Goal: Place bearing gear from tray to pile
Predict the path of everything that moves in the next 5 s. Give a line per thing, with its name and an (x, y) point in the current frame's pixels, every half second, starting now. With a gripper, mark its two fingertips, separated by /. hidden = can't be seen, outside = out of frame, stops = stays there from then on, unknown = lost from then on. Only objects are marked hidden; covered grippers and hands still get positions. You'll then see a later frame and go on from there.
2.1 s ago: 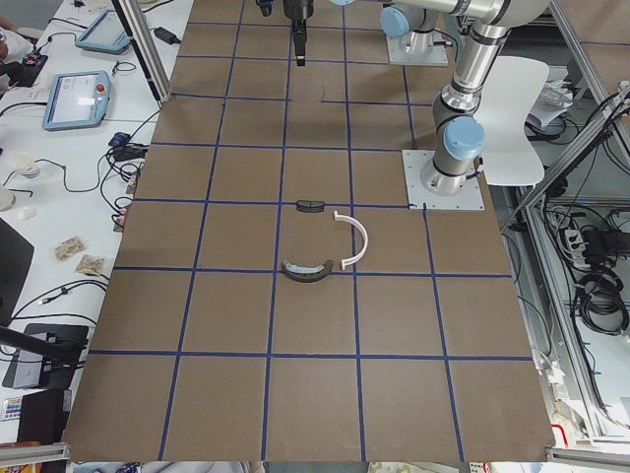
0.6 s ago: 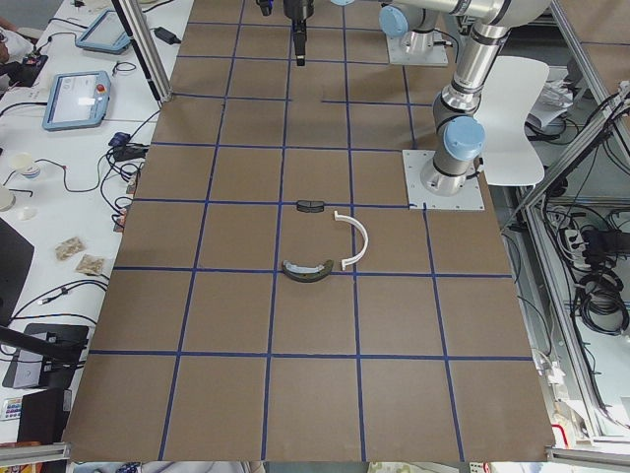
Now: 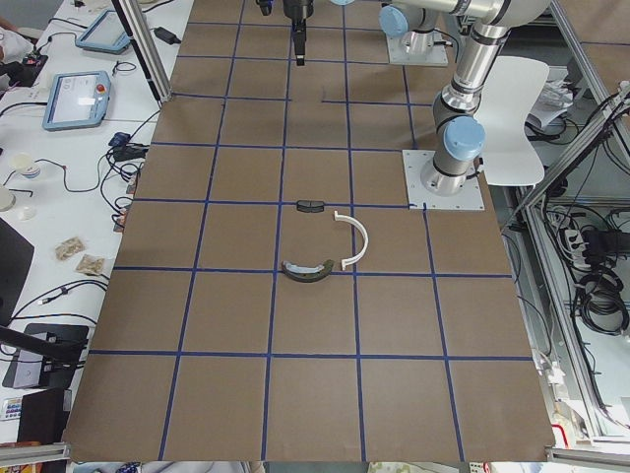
small black bearing gear: hidden hidden hidden hidden (281, 36) (284, 83) (287, 99) stops
robot's left gripper: (301, 66)/(301, 47) (302, 67)/(302, 48) (301, 67)/(301, 48) (300, 66)/(300, 48) (300, 66)/(300, 48) (301, 67)/(301, 48) (302, 68)/(302, 49) (298, 70)/(298, 51) (280, 91)/(282, 72) (288, 93)/(287, 76) (291, 97)/(289, 81)
robot's right gripper: outside outside outside outside (281, 37)/(282, 33) (281, 87)/(283, 84) (288, 102)/(290, 98) (279, 80)/(286, 68) (279, 19)/(281, 7) outside outside

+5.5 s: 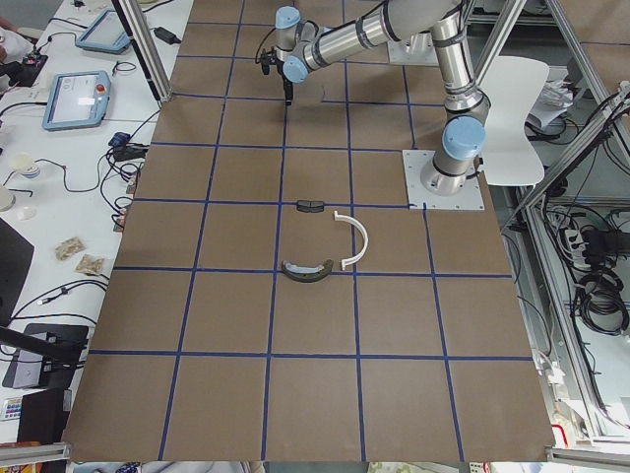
small black bearing gear: (288, 101) (288, 103) (288, 105) (287, 106) (285, 105) (283, 104) (283, 152) (283, 198) (294, 216) (304, 234) (305, 236)
robot's left gripper: (289, 105)/(287, 90) (288, 109)/(286, 95) (289, 108)/(288, 99) (289, 108)/(289, 99) (290, 105)/(290, 102) (283, 106)/(283, 102) (276, 145)/(277, 140) (286, 204)/(288, 198) (302, 231)/(303, 225) (301, 239)/(302, 224) (286, 207)/(288, 189)
robot's right gripper: outside outside outside outside outside outside outside outside (298, 25)/(299, 22) (285, 70)/(289, 67) (288, 98)/(292, 95)

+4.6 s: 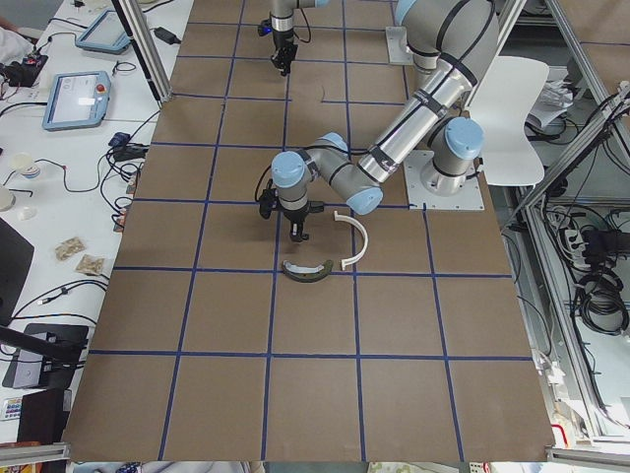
small black bearing gear: (285, 73) hidden hidden hidden (288, 100) (288, 100) (288, 100) (288, 100) (288, 100) (288, 100) (287, 105)
robot's left gripper: (299, 239)/(301, 222) (285, 202)/(286, 184) (275, 171)/(278, 152) (275, 147)/(277, 128) (280, 120)/(281, 102) (282, 109)/(281, 92) (281, 102)/(281, 86) (289, 107)/(289, 93) (289, 108)/(289, 100) stops
robot's right gripper: (285, 76)/(289, 73) (288, 99)/(292, 96) (280, 96)/(293, 89) (261, 68)/(276, 58) (268, 25)/(276, 13) (280, 4)/outside outside outside outside stops

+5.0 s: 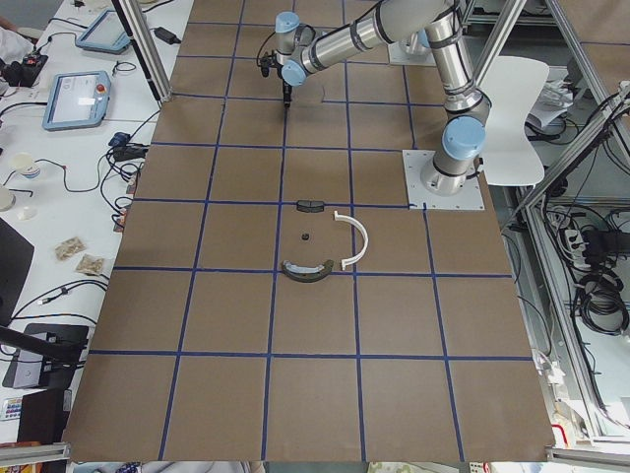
small black bearing gear: (287, 104) (284, 114) (280, 124) (279, 141) (288, 182) (298, 223) (300, 233) stops
robot's left gripper: (288, 107)/(288, 99) (288, 103)/(288, 100) (285, 103)/(286, 99) (278, 145)/(278, 140) (290, 211)/(290, 205) (305, 238)/(306, 231) (304, 227)/(304, 221) (302, 224)/(302, 218) (302, 230)/(302, 224) (301, 234)/(301, 228) (297, 224)/(297, 202)

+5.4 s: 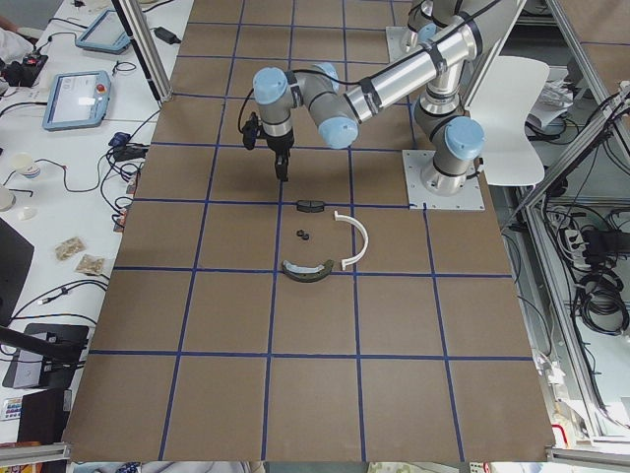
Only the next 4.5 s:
robot's left gripper: (285, 180)/(287, 158) (284, 110)/(284, 89) (295, 69)/(298, 49) stops

